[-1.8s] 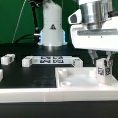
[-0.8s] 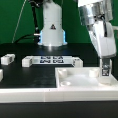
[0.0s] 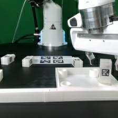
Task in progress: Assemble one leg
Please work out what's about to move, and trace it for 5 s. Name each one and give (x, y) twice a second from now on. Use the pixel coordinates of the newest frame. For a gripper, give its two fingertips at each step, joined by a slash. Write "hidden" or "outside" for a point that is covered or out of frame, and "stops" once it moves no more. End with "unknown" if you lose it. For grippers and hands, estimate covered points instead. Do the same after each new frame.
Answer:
gripper: (96, 65)/(115, 68) (95, 65)/outside (92, 68)/(116, 65) (98, 67)/(109, 66) (99, 66)/(109, 68) (102, 66)/(107, 69) (104, 65)/(104, 69) (104, 64)/(105, 71) (97, 62)/(110, 70) (93, 64)/(114, 69) (95, 67)/outside

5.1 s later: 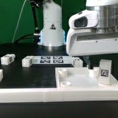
gripper: (94, 68)/outside (99, 68)/(111, 67) (98, 67)/(109, 67) (97, 67)/(106, 69) (98, 65)/(103, 69) (100, 64)/(99, 68) (100, 62)/(101, 71) (96, 62)/(110, 70) (96, 62)/(116, 67) (94, 67)/(117, 68) (100, 68)/(111, 68)

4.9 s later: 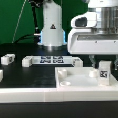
gripper: (97, 68)/(113, 68) (100, 68)/(111, 69) (102, 67)/(109, 70) (105, 67)/(108, 70) (106, 67)/(106, 70) (102, 65)/(110, 72) (97, 66)/(116, 71) (94, 67)/(117, 69) (92, 69)/(114, 70) (98, 69)/(109, 70) (99, 69)/(108, 71)

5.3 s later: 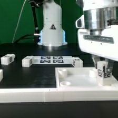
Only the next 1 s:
white square tabletop: (87, 79) (86, 78) (85, 78)
gripper: (101, 69)/(106, 71) (104, 69)/(103, 71) (101, 68)/(102, 73)

